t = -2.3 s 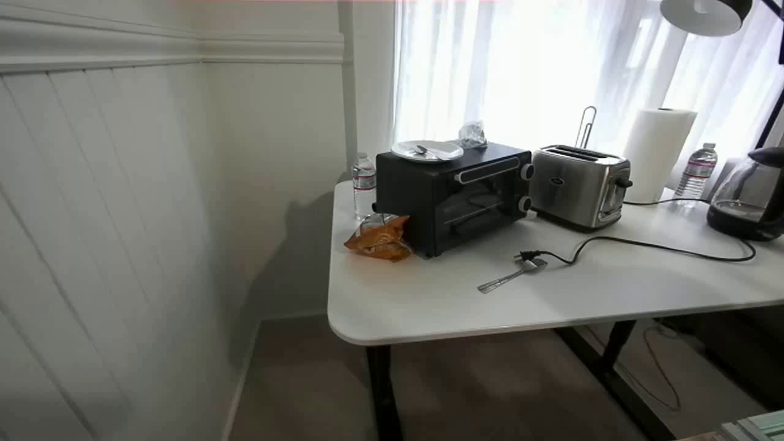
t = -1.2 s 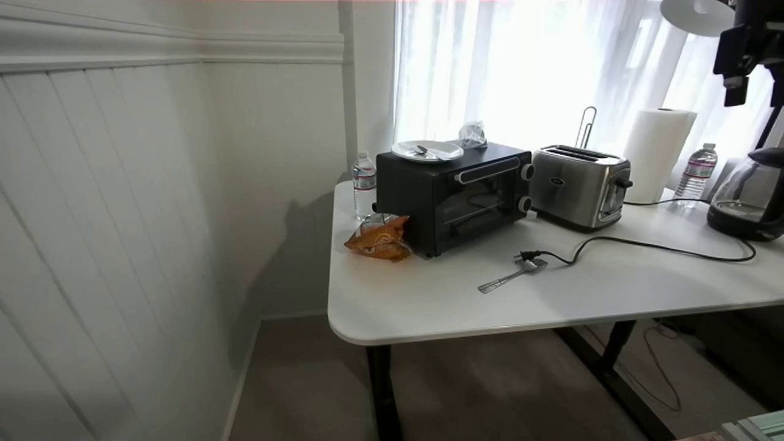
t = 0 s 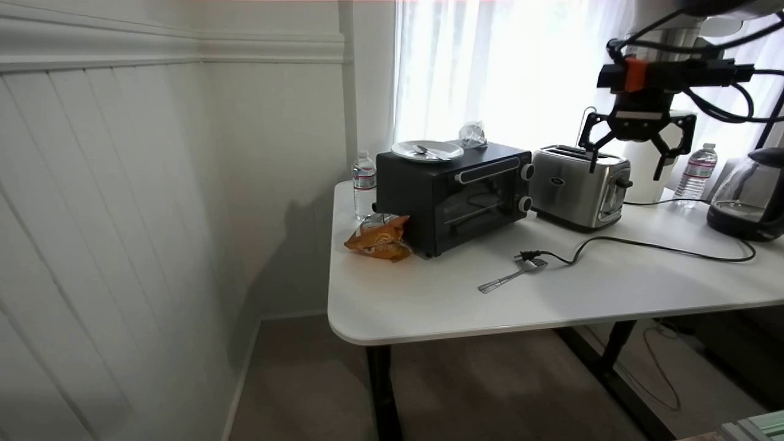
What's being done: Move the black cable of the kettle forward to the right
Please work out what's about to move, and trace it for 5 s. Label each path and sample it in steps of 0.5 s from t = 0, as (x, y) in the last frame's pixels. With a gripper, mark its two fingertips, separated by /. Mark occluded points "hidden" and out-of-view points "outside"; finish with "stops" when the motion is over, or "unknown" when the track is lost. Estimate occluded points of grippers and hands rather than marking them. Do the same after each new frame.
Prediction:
black kettle cable: (662, 245) (662, 245) (662, 245) (662, 245) (662, 245) (662, 245) (662, 245) (662, 244) (664, 240) (670, 232) (677, 225)
gripper: (653, 178)/(594, 172) (656, 185)/(596, 180) (640, 190)/(584, 182) (602, 226)/(556, 213) (582, 246)/(544, 230) (569, 254)/(538, 237) (561, 259)/(539, 246) (554, 260)/(541, 252) (546, 244)/(544, 242) (579, 194)/(576, 193) (600, 167)/(598, 166)

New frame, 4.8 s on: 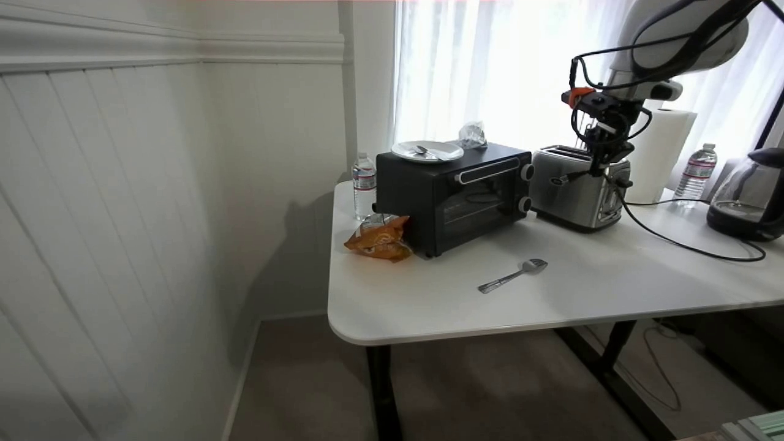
black kettle cable: (674, 225) (681, 225) (685, 224) (680, 213) (677, 207) (676, 205) (678, 207) (680, 209) (682, 212) (684, 217) (686, 221)
gripper: (596, 175)/(594, 174) (611, 172)/(609, 171) (636, 180)/(633, 179) (621, 152)/(620, 151) (618, 136)/(617, 134) (618, 137)/(617, 135) (613, 138)/(613, 137) (610, 142)/(611, 141) (606, 160)/(608, 159) (604, 168)/(609, 166) (598, 150)/(611, 145)

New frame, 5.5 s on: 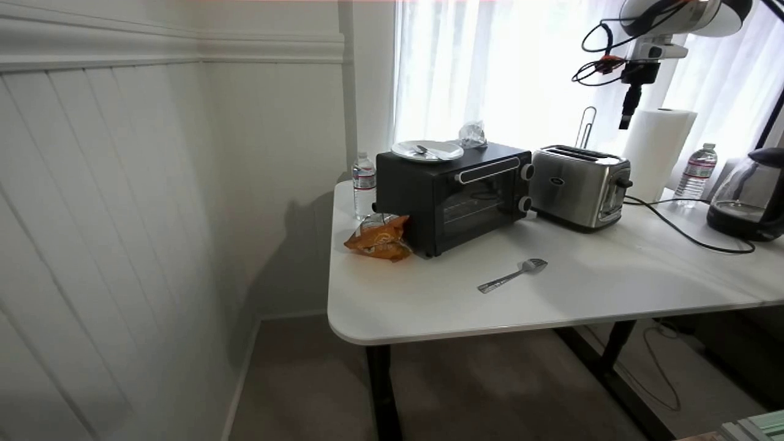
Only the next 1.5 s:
gripper: (625, 129)/(627, 125) (655, 118)/(638, 117) (702, 108)/(662, 109) (759, 110)/(698, 110)

